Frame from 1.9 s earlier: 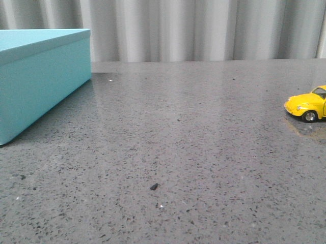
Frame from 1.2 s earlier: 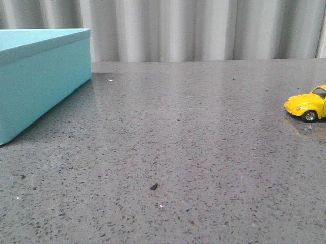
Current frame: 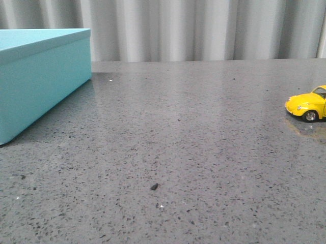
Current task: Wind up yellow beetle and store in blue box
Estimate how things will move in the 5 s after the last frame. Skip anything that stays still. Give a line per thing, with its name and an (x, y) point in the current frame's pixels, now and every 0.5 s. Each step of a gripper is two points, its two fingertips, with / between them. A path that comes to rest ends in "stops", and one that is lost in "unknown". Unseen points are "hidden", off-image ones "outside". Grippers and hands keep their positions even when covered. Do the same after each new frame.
yellow toy beetle car: (311, 104) (311, 104) (311, 104) (311, 104) (311, 104) (310, 104) (309, 104) (310, 104) (313, 104) hidden (321, 103)

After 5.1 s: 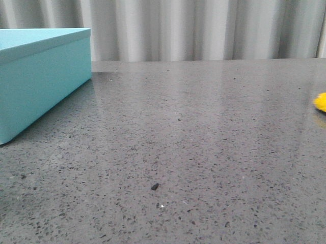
yellow toy beetle car: (321, 103) (216, 102) (102, 102) (89, 102) (89, 102) (89, 102) (89, 102) (90, 102) (99, 93) hidden hidden
left gripper: outside outside outside outside (79, 48)/(82, 22) (90, 93)/(100, 62) (91, 117)/(102, 88) (84, 117)/(93, 94) (93, 105)/(99, 83) outside outside

